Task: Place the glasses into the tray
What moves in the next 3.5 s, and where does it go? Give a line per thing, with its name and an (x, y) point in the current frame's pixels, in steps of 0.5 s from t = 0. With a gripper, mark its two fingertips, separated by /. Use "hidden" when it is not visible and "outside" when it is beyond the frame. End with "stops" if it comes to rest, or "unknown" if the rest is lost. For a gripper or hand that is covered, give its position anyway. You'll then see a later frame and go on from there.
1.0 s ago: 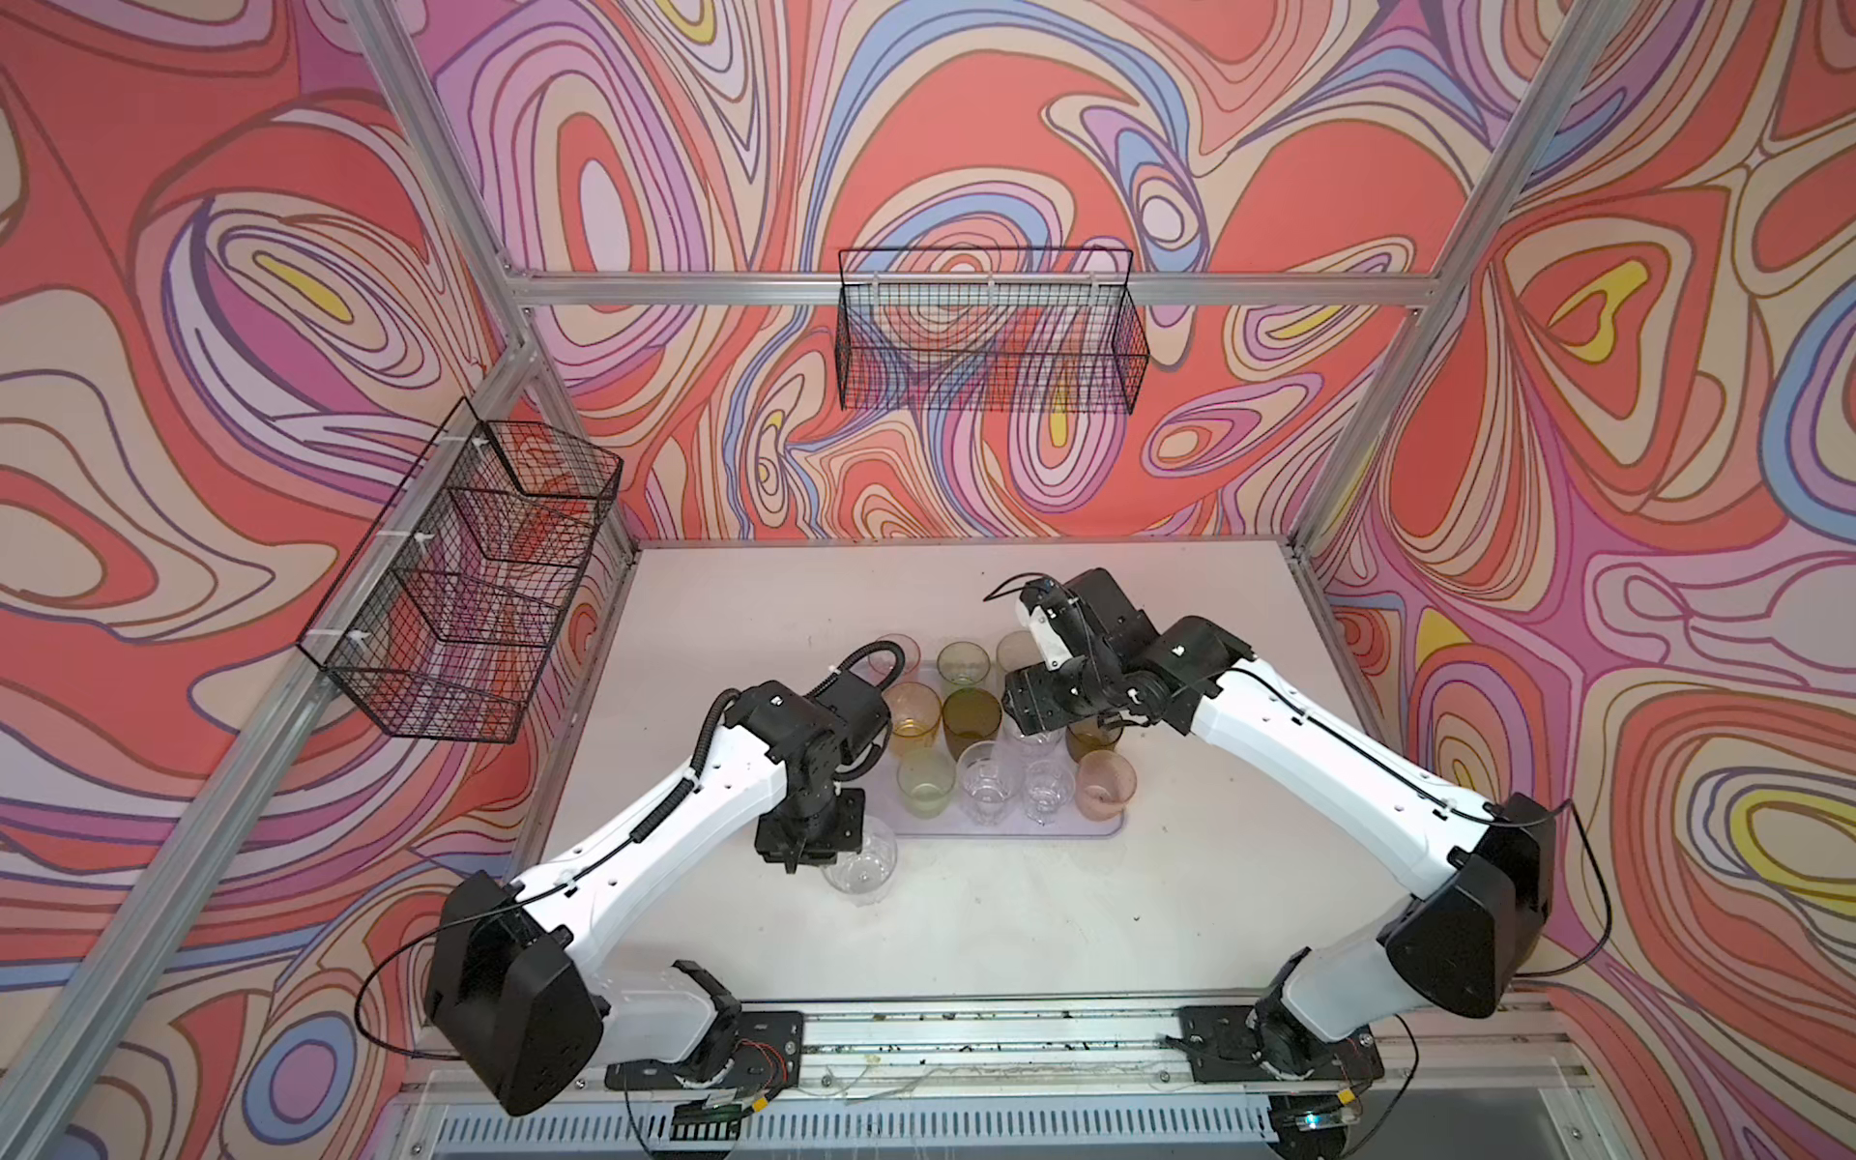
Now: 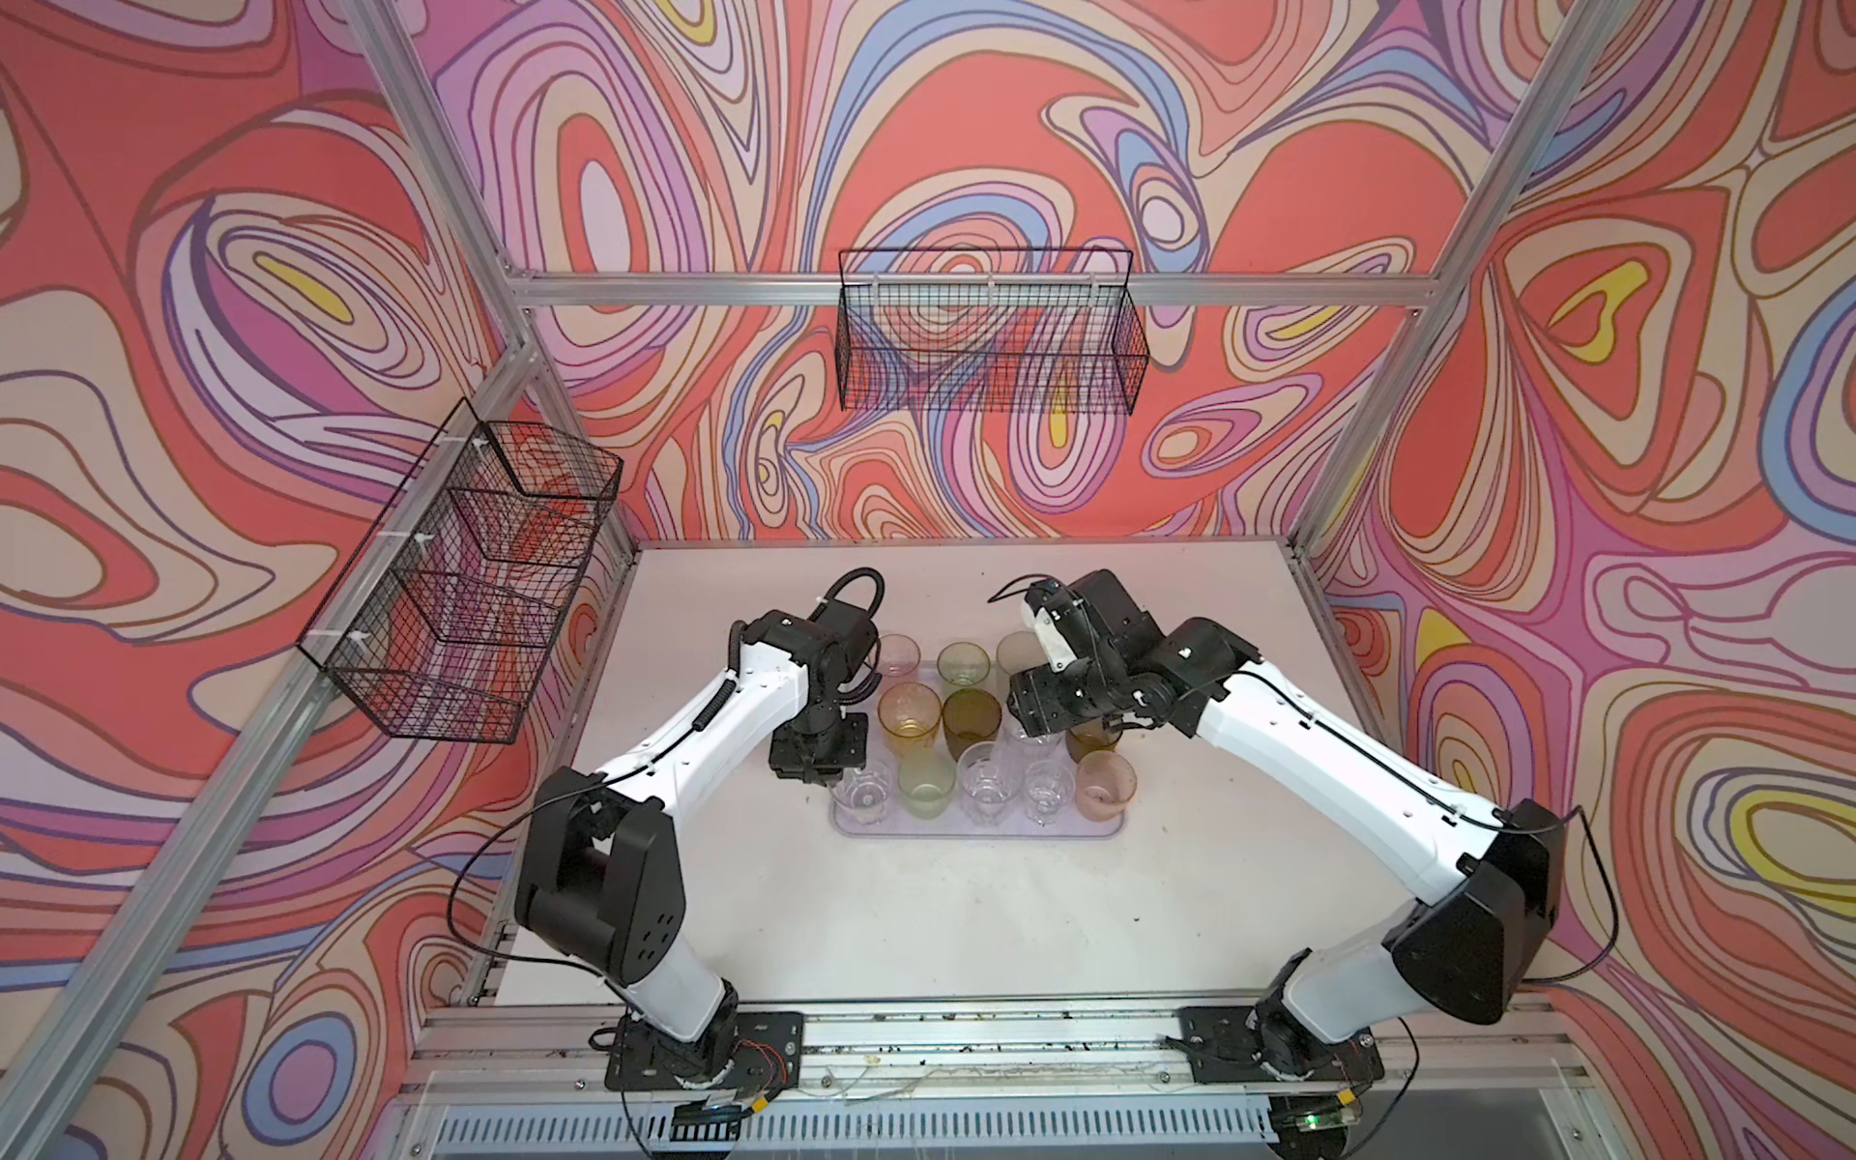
robot's left gripper: (829, 781)/(833, 781) (830, 773)/(834, 773) (832, 778)/(836, 778) (827, 778)/(843, 778) (814, 731)/(849, 732) (749, 660)/(826, 666) (712, 715)/(781, 714) (718, 715)/(786, 713)
robot's right gripper: (1011, 705)/(1062, 688) (1014, 706)/(1066, 688) (1015, 707)/(1067, 689) (1018, 706)/(1070, 688) (1048, 677)/(1115, 656) (1180, 615)/(1259, 622) (1203, 646)/(1277, 656) (1168, 685)/(1235, 688)

